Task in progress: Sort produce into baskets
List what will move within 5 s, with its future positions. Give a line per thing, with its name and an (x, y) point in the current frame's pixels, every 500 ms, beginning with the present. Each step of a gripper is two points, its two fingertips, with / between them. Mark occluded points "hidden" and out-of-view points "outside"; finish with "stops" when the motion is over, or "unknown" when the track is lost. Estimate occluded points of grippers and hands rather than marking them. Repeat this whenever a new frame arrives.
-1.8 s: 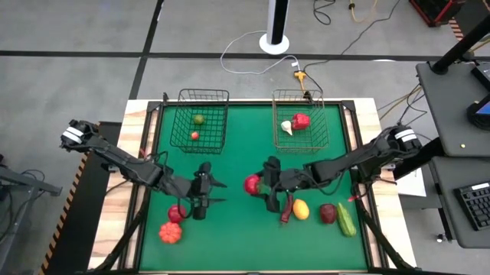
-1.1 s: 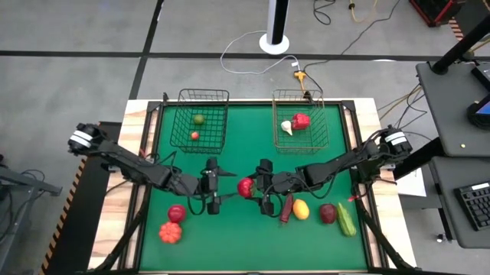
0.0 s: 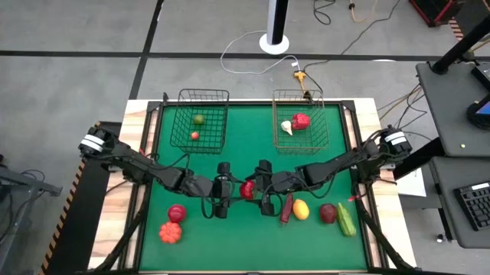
red pomegranate: (248, 190) (245, 198) (243, 207) (244, 210) (244, 209) (236, 207) (235, 196) (224, 191) (224, 191) (222, 192) (223, 196)
robot's left gripper: (246, 184)/(246, 197) (242, 188)/(242, 194) (235, 188)/(235, 193) (222, 210)/(220, 214) (223, 215)/(221, 219) (225, 216)/(223, 220) (226, 206)/(225, 210) (227, 204)/(226, 208) (222, 205)/(221, 209) (224, 191)/(224, 199) (221, 186)/(222, 204)
robot's right gripper: (245, 201)/(244, 181) (245, 201)/(246, 181) (247, 201)/(248, 181) (248, 218)/(246, 199) (247, 219)/(247, 201) (246, 218)/(245, 200) (247, 203)/(246, 185) (243, 197)/(243, 178) (226, 197)/(225, 178) (238, 197)/(237, 178) (241, 197)/(240, 179)

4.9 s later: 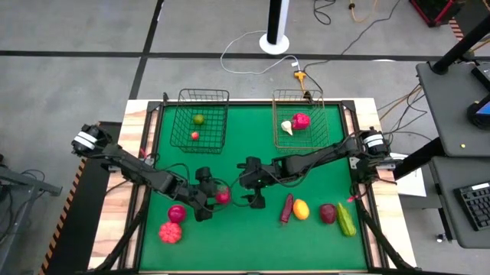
red pomegranate: (223, 196) (223, 197) (224, 186) (211, 134) (204, 110) (208, 109) (212, 111) stops
robot's left gripper: (221, 186)/(222, 203) (226, 190)/(227, 208) (226, 184)/(228, 200) (211, 123)/(217, 139) (202, 103)/(208, 114) (207, 105)/(213, 116) (210, 105)/(217, 116) (210, 105)/(217, 116) (218, 117)/(223, 131) (217, 151)/(223, 170) (213, 161)/(220, 181)
robot's right gripper: (241, 197)/(240, 179) (241, 197)/(240, 179) (243, 197)/(242, 179) (246, 188)/(246, 168) (247, 187)/(247, 168) (247, 188)/(247, 168) (248, 188)/(248, 169) (248, 188)/(249, 169) (263, 192)/(263, 173) (287, 214)/(286, 194) (289, 225)/(283, 205)

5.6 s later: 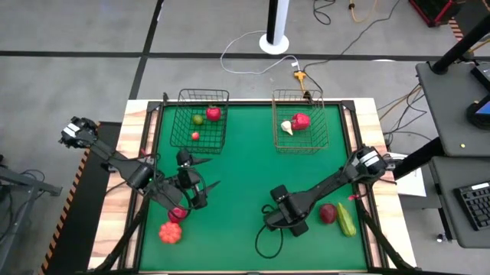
purple sweet potato: hidden hidden hidden hidden (299, 127) (297, 132) (298, 138) (298, 138) hidden hidden hidden
robot's left gripper: (213, 161)/(220, 181) (212, 159)/(220, 179) (210, 157)/(220, 176) (210, 157)/(220, 176) (210, 157)/(220, 176) (210, 157)/(219, 176) (211, 158)/(219, 177) (208, 179)/(212, 198) (172, 195)/(184, 207) (166, 202)/(180, 211) (169, 206)/(182, 218)
robot's right gripper: (289, 219)/(280, 203) (282, 214)/(277, 205) (264, 183)/(262, 176) (296, 118)/(301, 113) (292, 130)/(294, 124) (291, 132)/(293, 125) (289, 131)/(293, 121) (282, 139)/(286, 128) (272, 159)/(273, 146) (270, 165)/(271, 151) (270, 164)/(271, 151)

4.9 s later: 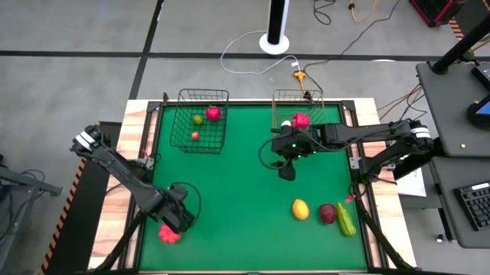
red pomegranate: hidden hidden hidden hidden (224, 200) (232, 201) (237, 207) (234, 208) (230, 210) (232, 202) (224, 206)
robot's left gripper: (169, 206)/(182, 218) (171, 206)/(184, 218) (172, 208)/(183, 220) (193, 199)/(201, 213) (229, 191)/(226, 214) (231, 194)/(221, 214) (243, 199)/(232, 217) (244, 195)/(232, 214) (239, 199)/(226, 218) (237, 195)/(224, 213) (231, 201)/(214, 215)
robot's right gripper: (270, 165)/(271, 151) (270, 165)/(271, 151) (270, 165)/(271, 151) (270, 164)/(270, 151) (255, 174)/(254, 160) (254, 190)/(253, 174) (257, 202)/(253, 182) (246, 210)/(241, 189) (238, 212)/(234, 192) (240, 201)/(238, 183) (242, 199)/(240, 181)

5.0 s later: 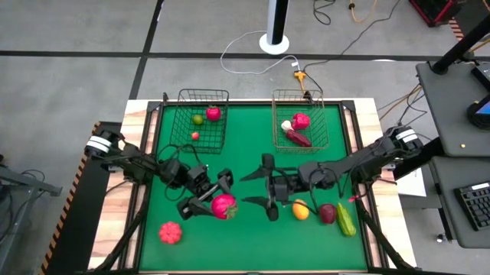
red pomegranate: (224, 206) (220, 211) (227, 204) (229, 203) (231, 205) (232, 205) (236, 203) (255, 192) (263, 192) (256, 202) (250, 200)
robot's left gripper: (231, 201)/(214, 215) (227, 204)/(209, 219) (235, 197)/(219, 212) (235, 196)/(220, 212) (241, 195)/(227, 212) (238, 198)/(223, 215) (242, 193)/(225, 211) (250, 187)/(241, 210) (251, 185)/(251, 204) (255, 190)/(252, 208) (248, 195)/(247, 213)
robot's right gripper: (242, 199)/(240, 181) (251, 203)/(250, 188) (237, 200)/(241, 180) (232, 211)/(236, 188) (222, 215)/(223, 194) (222, 215)/(222, 196) (223, 213)/(223, 194) (248, 203)/(245, 183) (259, 201)/(259, 184) (250, 215)/(250, 199) (243, 211)/(243, 195)

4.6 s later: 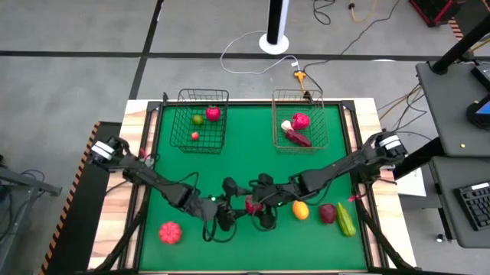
red pomegranate: (253, 204) (249, 199) (244, 193) (244, 193) (244, 192) (244, 193) (243, 192) (243, 191) (233, 175) (215, 150) (204, 127)
robot's left gripper: (253, 192)/(250, 209) (247, 194)/(247, 212) (247, 191)/(248, 209) (247, 190)/(249, 209) (247, 189)/(249, 207) (245, 185)/(246, 199) (246, 185)/(244, 194) (245, 186)/(244, 193) (237, 176)/(239, 185) (213, 146)/(221, 157) (203, 121)/(210, 133)
robot's right gripper: (248, 216)/(248, 200) (242, 210)/(241, 194) (237, 204)/(235, 188) (238, 203)/(235, 187) (238, 203)/(235, 187) (236, 202)/(234, 186) (237, 203)/(235, 188) (238, 202)/(235, 187) (243, 195)/(241, 178) (244, 181)/(245, 163) (244, 180)/(245, 162)

